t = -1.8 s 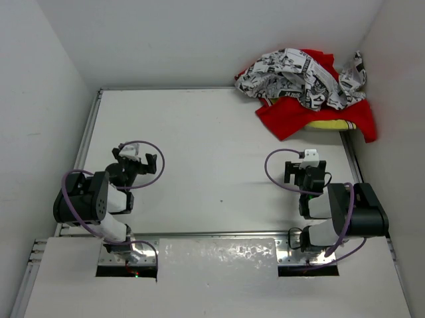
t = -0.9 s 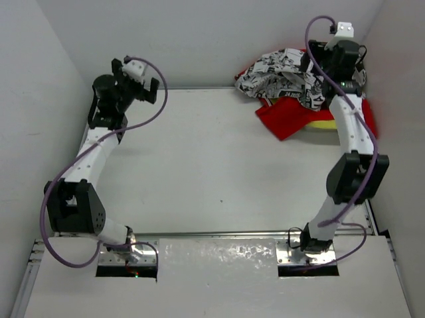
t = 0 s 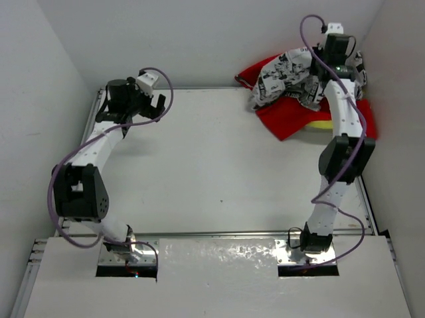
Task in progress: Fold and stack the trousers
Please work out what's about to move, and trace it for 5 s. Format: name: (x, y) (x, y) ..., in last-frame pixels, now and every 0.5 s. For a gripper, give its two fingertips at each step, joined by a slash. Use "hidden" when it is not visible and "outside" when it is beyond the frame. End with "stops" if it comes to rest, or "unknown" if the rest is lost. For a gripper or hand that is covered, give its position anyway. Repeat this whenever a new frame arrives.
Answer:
newspaper-print trousers: (306, 80) (286, 65) (222, 148) (205, 169) (205, 170) (205, 170) (203, 165) (202, 166) (204, 164) (209, 170) (212, 180)
robot's left gripper: (145, 96)/(164, 108) (144, 106)/(168, 116) (112, 105)/(138, 103) (151, 162)/(160, 168) (152, 190)/(163, 202) (162, 195)/(162, 195) (131, 152)/(131, 152) (72, 131)/(72, 131) (50, 102)/(50, 102) (74, 176)/(74, 176) (80, 187)/(80, 187)
robot's right gripper: (316, 64)/(316, 64) outside (208, 85)/(221, 81) (235, 131)/(237, 130) (249, 149)/(263, 149) (248, 149)/(248, 149) (268, 141)/(268, 141) (293, 150)/(293, 150) (305, 117)/(305, 117) (316, 161)/(338, 166) (240, 132)/(258, 125)

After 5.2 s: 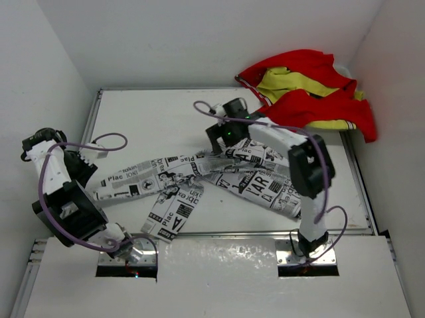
newspaper-print trousers: (211, 180) (210, 181) (210, 181) (210, 178) (195, 164) (191, 175) (194, 174) (193, 175) (182, 163) (190, 123) (183, 151)
robot's left gripper: (77, 185)/(83, 190) (77, 170)/(88, 178) (108, 168)/(120, 174) (111, 173)/(122, 178) (105, 123)/(117, 128) (150, 146)/(159, 153) (170, 152)/(178, 162) (182, 156)/(184, 159) (147, 126)/(147, 126) (91, 61)/(91, 61) (112, 178)/(117, 185)
robot's right gripper: (215, 150)/(231, 141) (209, 154)/(218, 148) (205, 151)/(212, 145) (205, 143)/(205, 143) (207, 109)/(207, 109) (214, 182)/(227, 166) (254, 138)/(273, 140) (252, 138)/(271, 138) (257, 136)/(257, 136) (261, 81)/(261, 81) (296, 168)/(296, 168)

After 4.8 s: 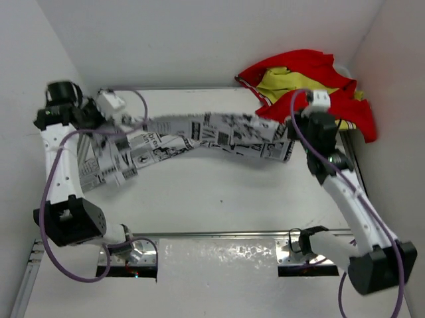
newspaper-print trousers: (179, 142) (190, 172) (191, 171) (192, 170) (196, 148) (202, 156) (206, 180) (207, 187) stops
robot's left gripper: (99, 125)/(100, 126) (105, 193)/(111, 200) (102, 213)/(114, 217) (110, 216)/(112, 216) (74, 144)/(74, 144) (74, 171)/(74, 171) (89, 218)/(89, 218) (74, 211)/(89, 228) (73, 166)/(90, 169) (83, 184)/(100, 183) (96, 174)/(96, 174)
robot's right gripper: (290, 120)/(290, 120) (303, 191)/(303, 191) (305, 181)/(305, 181) (303, 166)/(303, 166) (310, 123)/(310, 123) (319, 148)/(319, 148) (320, 205)/(320, 205) (324, 195)/(341, 214) (318, 154)/(338, 165) (298, 157)/(315, 168) (303, 161)/(303, 161)

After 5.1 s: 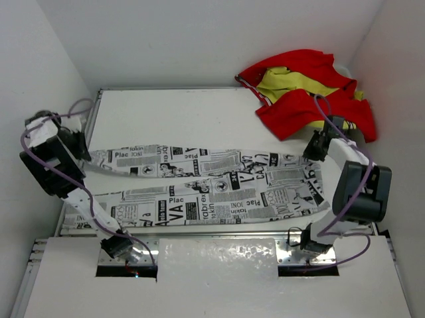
newspaper-print trousers: (206, 187) (207, 169) (202, 182) (211, 171) (209, 167) (208, 166) (209, 167) (219, 175) stops
robot's left gripper: (90, 159)/(90, 159) (83, 117)/(84, 117) (100, 197)/(100, 197) (75, 122)/(76, 122) (77, 164)/(91, 163) (86, 223)/(103, 220) (93, 218)/(93, 218) (83, 196)/(83, 196) (81, 167)/(91, 168) (98, 138)/(111, 136) (90, 148)/(98, 148)
robot's right gripper: (306, 155)/(306, 155) (325, 137)/(325, 137) (316, 177)/(316, 177) (320, 129)/(321, 129) (316, 142)/(335, 152) (309, 176)/(324, 189) (316, 187)/(316, 187) (328, 218)/(328, 218) (338, 187)/(352, 203) (320, 150)/(338, 160) (309, 166)/(326, 175)

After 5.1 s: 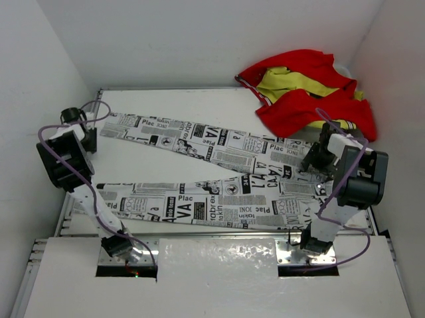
newspaper-print trousers: (219, 178) (219, 178) (219, 178) (215, 180) (209, 185) stops
robot's left gripper: (83, 154)/(90, 154) (80, 146)/(91, 145) (98, 131)/(110, 128) (109, 137)/(109, 137) (85, 170)/(86, 170) (71, 141)/(82, 140) (82, 157)/(93, 154) (89, 153)/(89, 153) (93, 157)/(93, 157) stops
robot's right gripper: (308, 171)/(325, 180) (306, 172)/(324, 180) (307, 165)/(325, 173) (308, 162)/(326, 169) (307, 153)/(325, 161) (297, 137)/(312, 144) (298, 139)/(305, 143) (302, 141)/(302, 141) (296, 135)/(310, 142) (297, 134)/(309, 142) (297, 145)/(309, 151)

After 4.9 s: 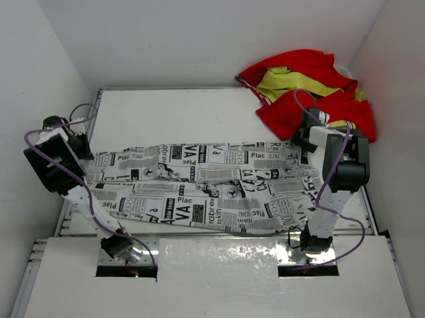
newspaper-print trousers: (208, 186) (208, 186) (210, 178) (210, 176) (205, 187) (205, 190) (217, 196) stops
robot's left gripper: (93, 158)/(93, 158) (93, 157)/(93, 157) (87, 138)/(87, 138) (83, 119)/(83, 119) (86, 180)/(86, 180) (69, 171)/(69, 171) (76, 214)/(81, 215) (66, 216)/(77, 216) (76, 218)/(86, 216) (84, 221)/(85, 221) (74, 220)/(78, 220)
robot's right gripper: (298, 144)/(308, 149) (302, 147)/(302, 147) (318, 135)/(318, 135) (330, 122)/(330, 122) (325, 160)/(325, 160) (328, 159)/(328, 159) (323, 192)/(323, 192) (326, 188)/(326, 188) stops

